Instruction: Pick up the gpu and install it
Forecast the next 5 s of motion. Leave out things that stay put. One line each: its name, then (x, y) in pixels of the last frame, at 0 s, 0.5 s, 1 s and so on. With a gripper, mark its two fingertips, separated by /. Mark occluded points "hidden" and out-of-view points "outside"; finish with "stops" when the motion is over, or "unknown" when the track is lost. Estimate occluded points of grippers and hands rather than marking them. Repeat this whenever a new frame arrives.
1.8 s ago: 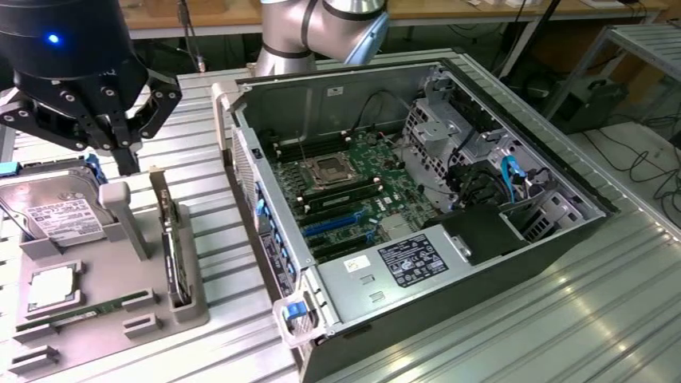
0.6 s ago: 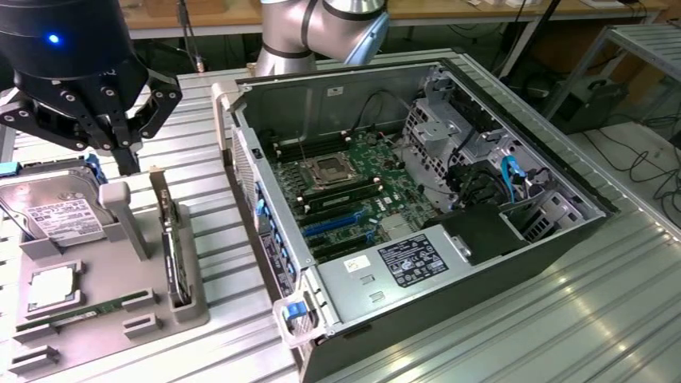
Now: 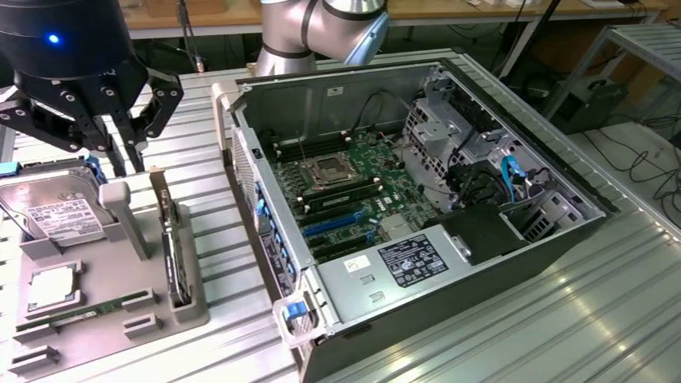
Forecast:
gripper: (139, 169)/(125, 172) (152, 165)/(112, 174) (163, 160)/(96, 174) (165, 160)/(97, 174) (165, 162)/(98, 176) (166, 164)/(99, 178) (166, 165)/(100, 180) (167, 167)/(101, 181) (167, 168)/(102, 183) stops

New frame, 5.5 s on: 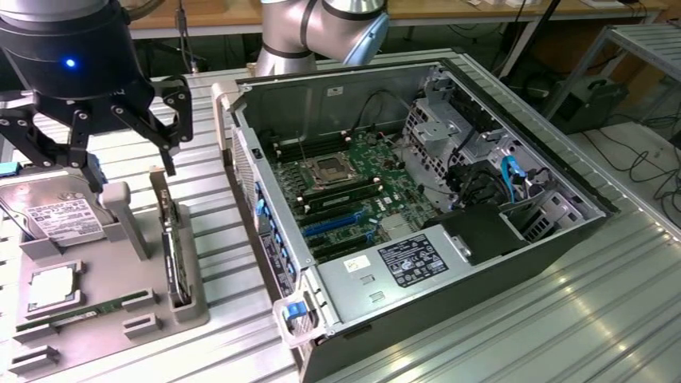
gripper: (169, 173)/(104, 187) (169, 174)/(105, 188) (169, 175)/(105, 190) (170, 176)/(106, 191) (170, 177)/(107, 192) (170, 179)/(107, 193) (171, 180)/(108, 194) (171, 182)/(109, 196) stops

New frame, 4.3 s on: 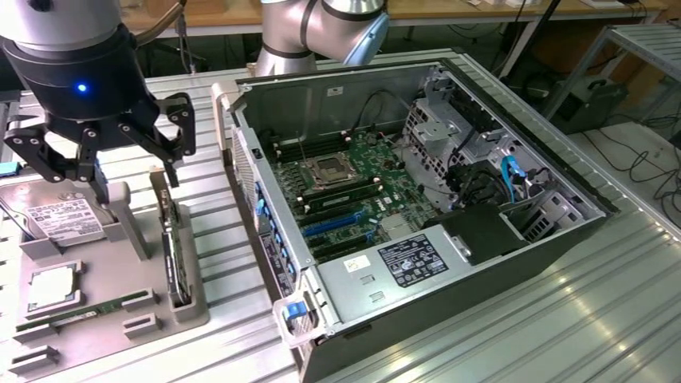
gripper: (172, 184)/(110, 199) (172, 186)/(111, 200) (173, 187)/(112, 202) (173, 189)/(112, 203) (174, 190)/(113, 204) (174, 191)/(114, 206) (174, 193)/(114, 207) (175, 194)/(115, 209) (176, 198)/(116, 212) (177, 201)/(118, 216) (177, 204)/(119, 219)

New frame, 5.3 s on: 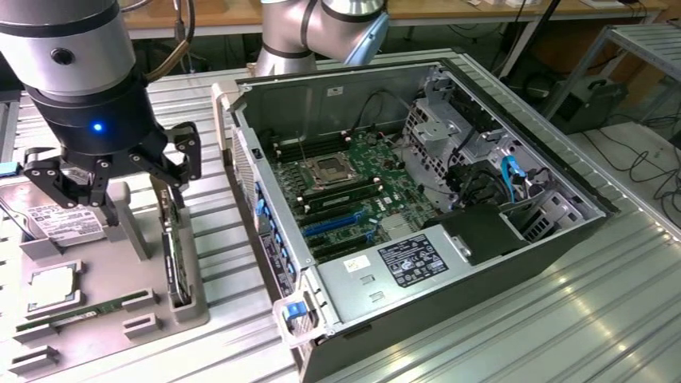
gripper: (178, 205)/(119, 220) (178, 207)/(120, 222) (179, 209)/(121, 224) (180, 211)/(122, 226) (180, 213)/(122, 228) (181, 215)/(123, 230) (181, 217)/(124, 232) (181, 219)/(125, 234) (182, 221)/(125, 236) stops

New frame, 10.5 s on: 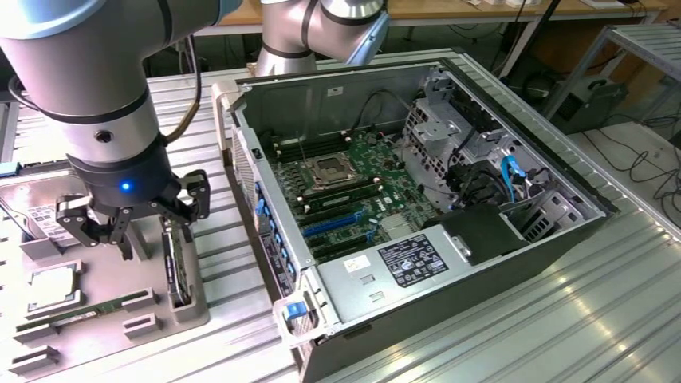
gripper: (186, 239)/(133, 253) (186, 239)/(133, 253) (186, 239)/(134, 254) (187, 241)/(135, 255) (187, 241)/(135, 255) (188, 242)/(136, 256) (188, 243)/(136, 257) (190, 243)/(139, 258) (191, 247)/(141, 260) (189, 254)/(149, 264) (178, 257)/(163, 261)

